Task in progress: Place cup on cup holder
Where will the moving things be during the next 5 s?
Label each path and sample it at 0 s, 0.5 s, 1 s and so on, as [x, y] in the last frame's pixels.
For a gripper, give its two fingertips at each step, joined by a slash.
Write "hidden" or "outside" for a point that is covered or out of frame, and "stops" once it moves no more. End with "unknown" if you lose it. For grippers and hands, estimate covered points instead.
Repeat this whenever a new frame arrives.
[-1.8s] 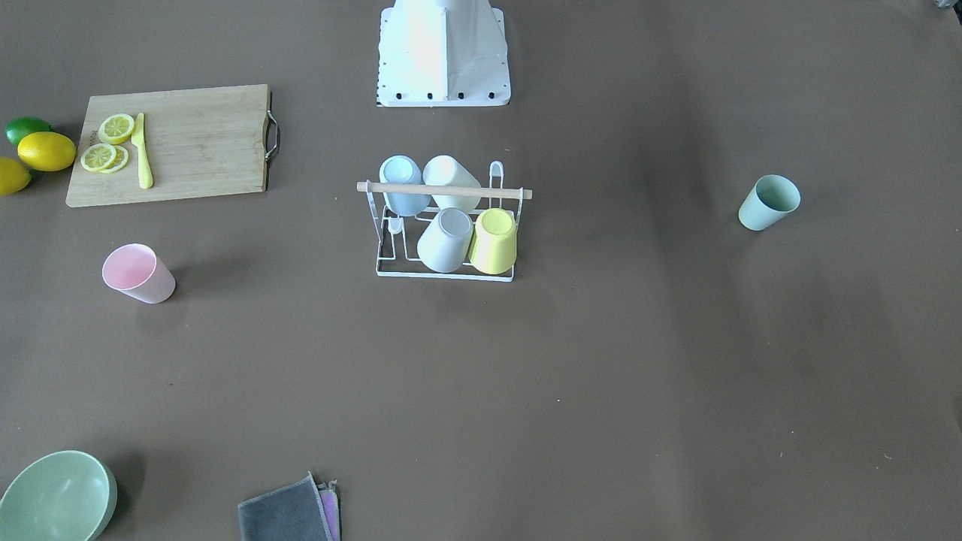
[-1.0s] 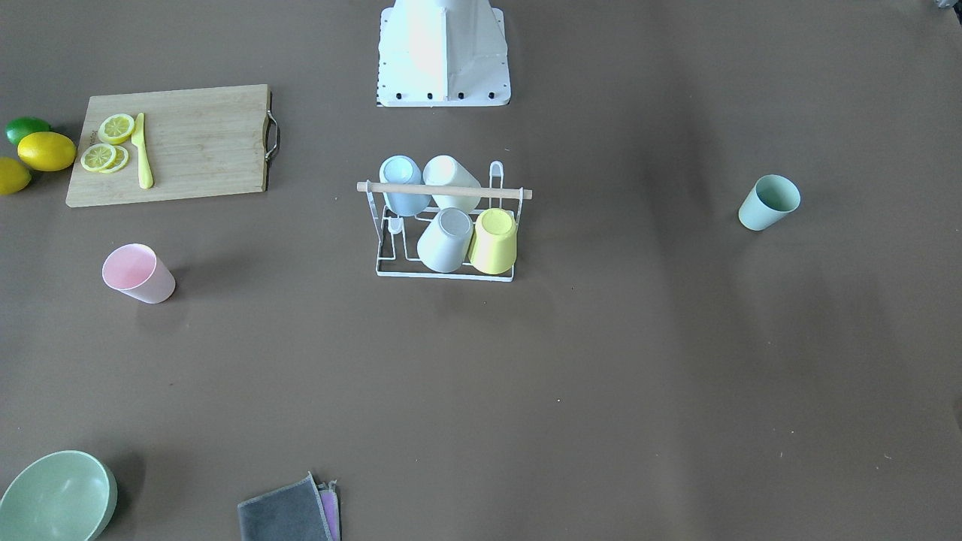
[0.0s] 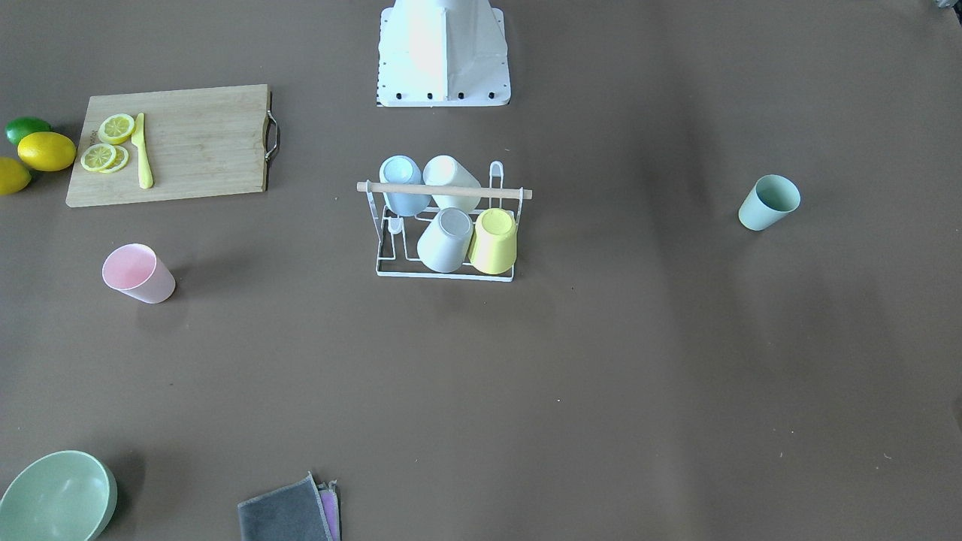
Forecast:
robot's left gripper: outside outside outside outside outside outside outside outside/[924, 215] [928, 235]/[867, 224] [883, 251]/[826, 243] [837, 252]/[784, 246]
robot's right gripper: outside outside outside outside outside [13, 231]/outside [51, 235]/outside [98, 268]/[27, 302] [151, 276]/[94, 317] [174, 268]/[134, 315] [185, 260]/[154, 307]

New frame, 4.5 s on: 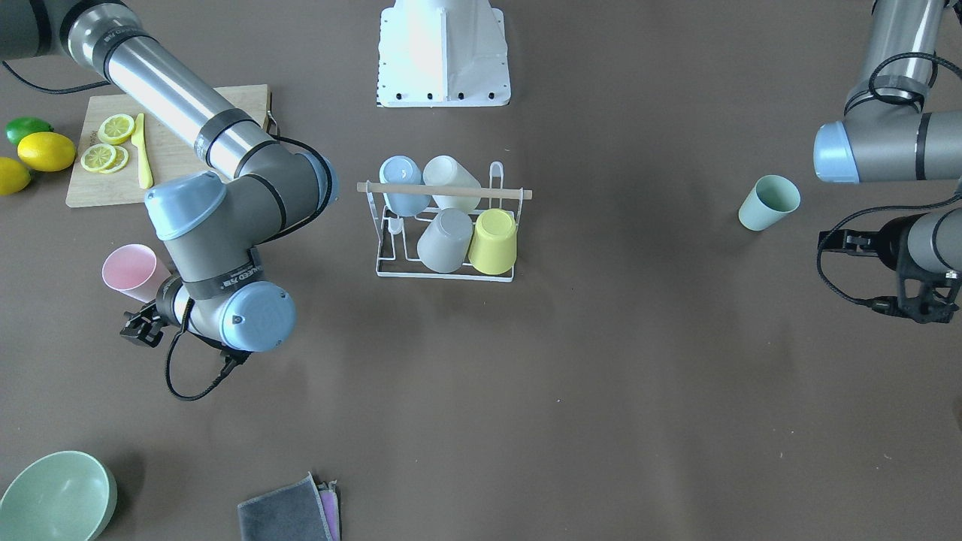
robot's left gripper: [879, 251]/[823, 244] [835, 252]/[781, 245] [811, 246]/[761, 240] [800, 241]/[750, 237] [796, 234]/[747, 229] [795, 227]/[746, 221] [789, 221]/[742, 217] [783, 214]/[736, 212] [784, 210]/[737, 208] [781, 207]/[739, 205] [778, 191]/[743, 187]
robot's right gripper: [175, 267]/[136, 314] [185, 259]/[155, 307] [178, 257]/[151, 306] [171, 257]/[148, 306] [166, 256]/[143, 306] [155, 252]/[132, 302] [151, 249]/[129, 298] [144, 244]/[122, 293] [138, 241]/[116, 290] stops

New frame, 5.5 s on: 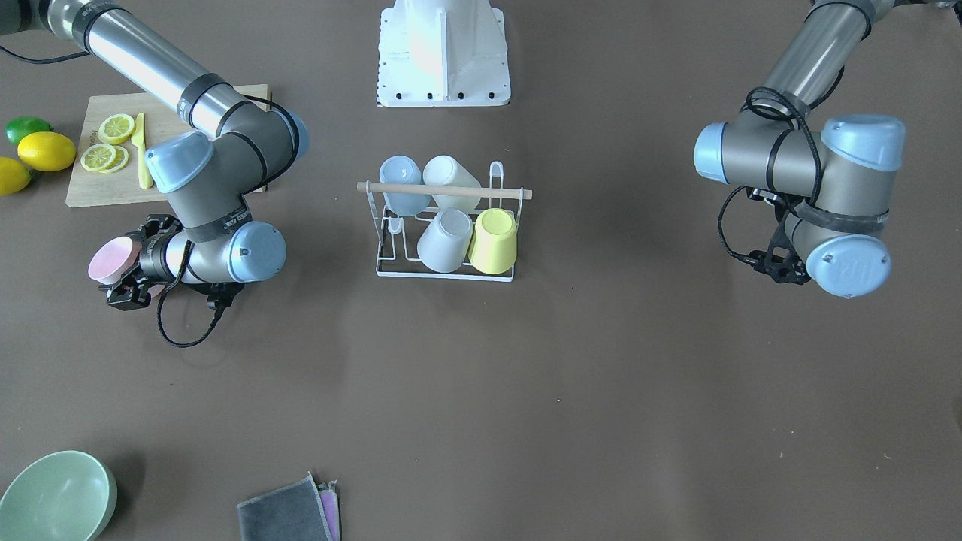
pink cup: [128, 266] [125, 266] [125, 266] [124, 266] [120, 268] [116, 269] [61, 279] [29, 272] [45, 277] [84, 292] [120, 305]
mint green cup: hidden [825, 180] [819, 218] [798, 253] [707, 248] [616, 242] [575, 198] [531, 141] [508, 122] [499, 126] [490, 130]
robot's left gripper: [801, 187]/[764, 176] [844, 195]/[800, 183] [852, 226]/[804, 213] [829, 277]/[782, 260] [744, 299]/[701, 277] [625, 276]/[587, 249] [582, 234]/[545, 199] [526, 170]/[493, 133] [512, 140]/[480, 106] [500, 144]/[468, 112] [493, 155]/[462, 125]
robot's right gripper: [130, 239]/[108, 288] [128, 238]/[105, 286] [127, 238]/[104, 286] [125, 241]/[103, 286] [123, 245]/[103, 284] [118, 249]/[98, 286] [73, 257]/[45, 295] [33, 240]/outside [83, 246]/[45, 287] [121, 265]/[92, 311] [143, 293]/[120, 341]

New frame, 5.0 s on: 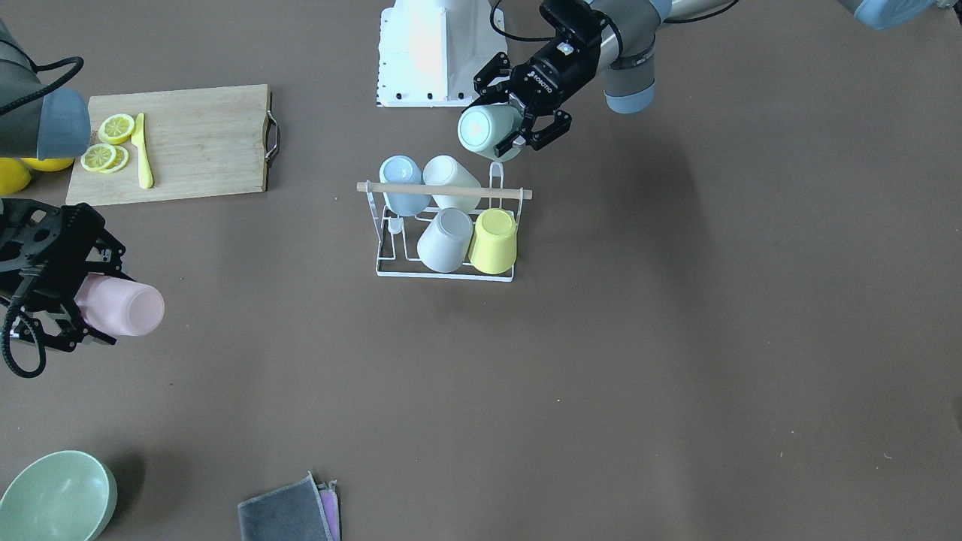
pink cup: [119, 305] [129, 299] [140, 293] [194, 267] [263, 234] [333, 202] [362, 204] [383, 209] [387, 207] [392, 206] [396, 207]
mint green cup: [490, 129] [491, 137] [491, 144] [491, 148] [491, 151] [490, 154] [494, 168] [498, 179] stops
robot's left gripper: [493, 154]/[462, 124] [495, 163]/[464, 133] [496, 170]/[465, 140] [492, 170]/[462, 140] [491, 173]/[461, 144] [494, 179]/[464, 150] [495, 180]/[465, 151] [506, 182]/[466, 144] [514, 184]/[473, 145] [550, 214]/[499, 178] [613, 269]/[551, 240]
robot's right gripper: [141, 290]/[117, 338] [180, 297]/[152, 346] [195, 288]/[157, 339] [260, 252]/[224, 301] [345, 179]/[320, 227] [376, 188]/[356, 235] [395, 197]/[382, 242] [413, 201]/[404, 243] [415, 200]/[408, 241] stops

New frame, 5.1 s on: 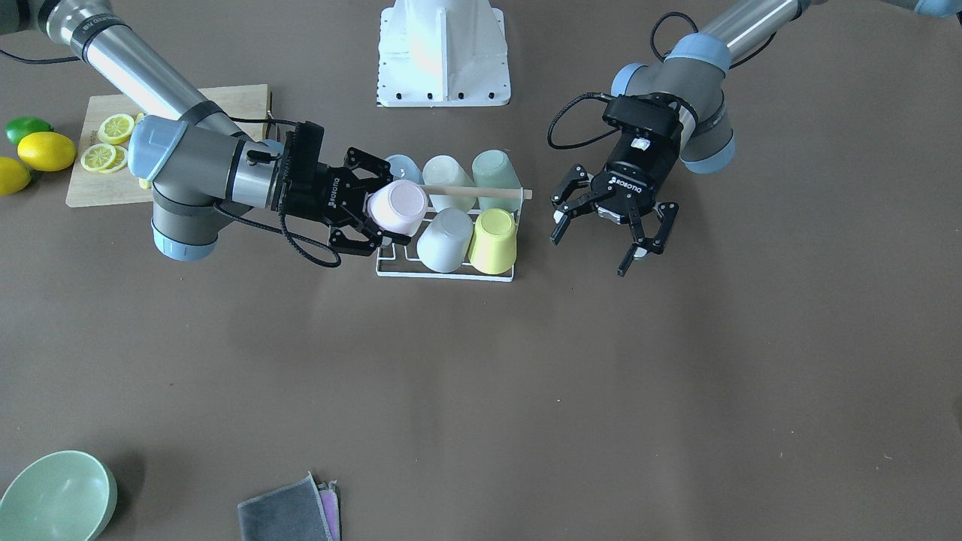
pink cup: [397, 207] [395, 226] [394, 239] stops
robot's left gripper: [617, 276]/[555, 247] [666, 316]/[600, 294] [746, 343]/[678, 325] [834, 327]/[757, 309] [950, 302]/[868, 295] outside/[960, 248] outside outside outside outside outside
robot's right gripper: [419, 198]/[413, 240] [416, 190]/[408, 246] [408, 188]/[401, 246] [381, 190]/[370, 254] [340, 227]/[318, 296] [300, 283]/[252, 340] [245, 308]/[182, 333] [151, 274]/[88, 289] [8, 260]/outside outside outside

